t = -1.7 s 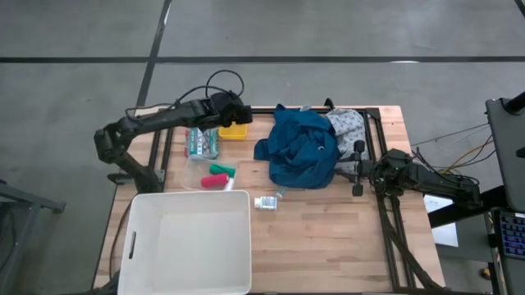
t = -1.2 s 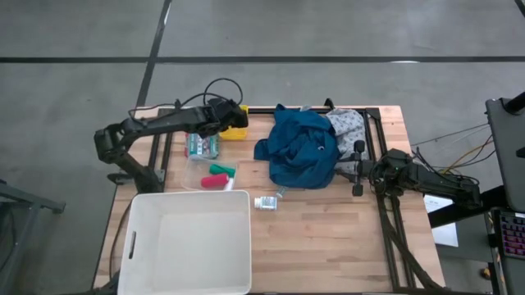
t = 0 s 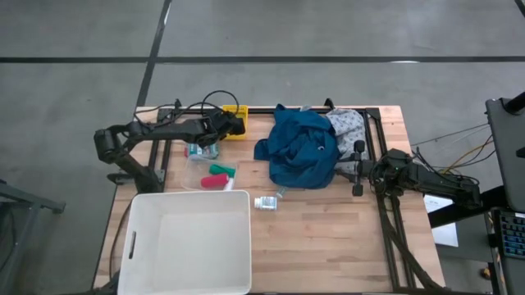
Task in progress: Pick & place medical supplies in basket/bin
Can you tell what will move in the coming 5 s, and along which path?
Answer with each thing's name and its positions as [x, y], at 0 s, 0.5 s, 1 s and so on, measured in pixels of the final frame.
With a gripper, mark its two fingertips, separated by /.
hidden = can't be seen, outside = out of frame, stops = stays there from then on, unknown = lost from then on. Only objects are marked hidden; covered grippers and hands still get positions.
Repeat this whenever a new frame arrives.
robot's left gripper: [223, 126]/[232, 124] [223, 128]/[232, 126] [223, 132]/[231, 130] [223, 132]/[232, 130] [222, 132]/[234, 129] [224, 128]/[236, 126] [218, 114]/[230, 113] [210, 105]/[221, 110] [195, 121]/[203, 128] [186, 130]/[191, 141] [188, 130]/[192, 141]

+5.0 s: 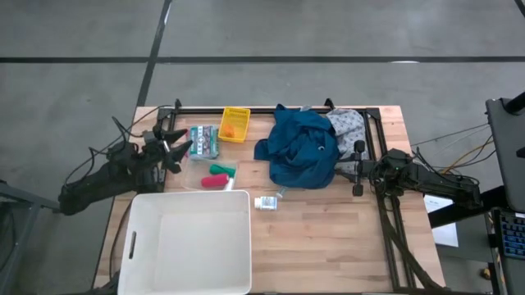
robot's left gripper: [188, 130]/[192, 141] [188, 131]/[193, 141] [188, 131]/[193, 141] [188, 131]/[193, 141] [188, 131]/[193, 141] [188, 131]/[193, 141] [188, 131]/[193, 141] [189, 133]/[194, 143] [191, 146]/[198, 156] [190, 150]/[197, 160] [190, 150]/[197, 160]
robot's right gripper: [332, 171]/[332, 163] [332, 171]/[332, 163] [332, 171]/[332, 163] [332, 171]/[332, 163] [332, 169]/[332, 161] [318, 165]/[318, 157] [291, 176]/[290, 168] [279, 188]/[278, 181] [272, 190]/[272, 178] [273, 198]/[272, 181] [271, 208]/[270, 191]

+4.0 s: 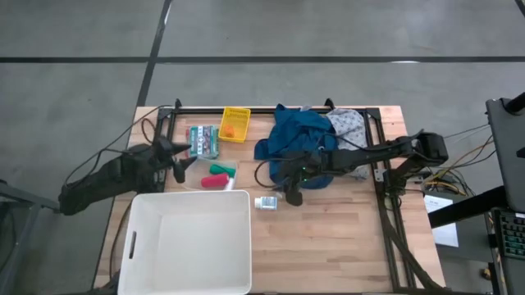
white pill bottle: [266, 203] [266, 203] [266, 203] [266, 203] [264, 205] [264, 206] [264, 205] [263, 197] [262, 177] [253, 138] [251, 110]
robot's right gripper: [272, 190]/[272, 178] [273, 198]/[272, 181] [271, 208]/[270, 191] [267, 213]/[266, 196] [267, 213]/[266, 197] [267, 213]/[266, 198] [267, 211]/[266, 199] [266, 206]/[265, 193] [262, 184]/[262, 171] [252, 146]/[256, 135] [252, 116]/[256, 106]

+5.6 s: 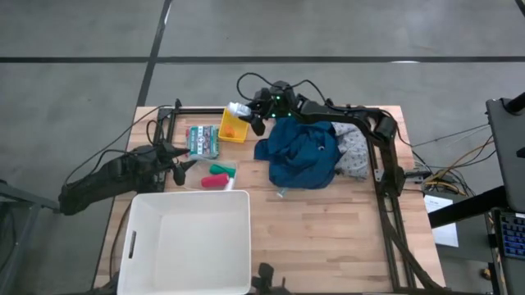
white pill bottle: [240, 110] [244, 116] [242, 116] [240, 117] [240, 120] [240, 119] [240, 116] [239, 116] [238, 120] stops
robot's right gripper: [240, 117]/[243, 108] [244, 124]/[247, 115] [242, 126]/[245, 118] [241, 121]/[243, 115] [242, 125]/[243, 120] [242, 122]/[245, 117] [242, 121]/[248, 116] [241, 122]/[247, 116] [241, 127]/[247, 121] stops

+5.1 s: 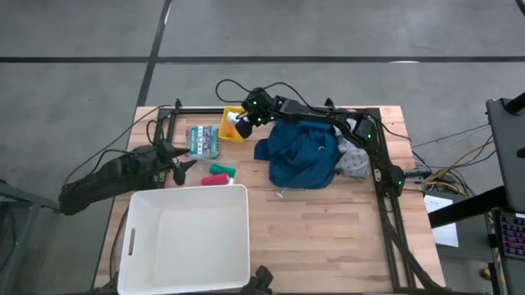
robot's right gripper: [237, 126]/[244, 119] [233, 127]/[242, 122] [231, 123]/[240, 119] [230, 127]/[238, 123] [232, 129]/[241, 125] [230, 129]/[240, 124] [228, 127]/[238, 122] [229, 128]/[239, 123] [229, 124]/[239, 118] [239, 129]/[248, 125] [241, 132]/[250, 129]

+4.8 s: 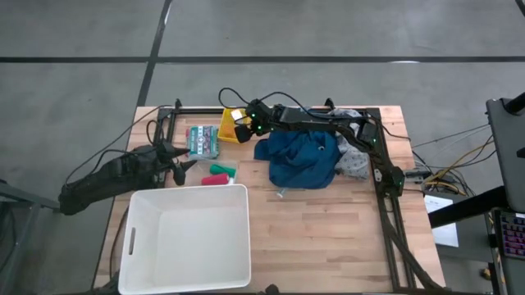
robot's right gripper: [241, 132]/[251, 129] [242, 135]/[251, 131] [243, 136]/[251, 133] [245, 138]/[250, 136] [242, 144]/[246, 141] [239, 143]/[241, 138] [239, 145]/[240, 139] [238, 146]/[239, 140] [237, 145]/[239, 139] [253, 133]/[256, 127] [241, 141]/[245, 134]

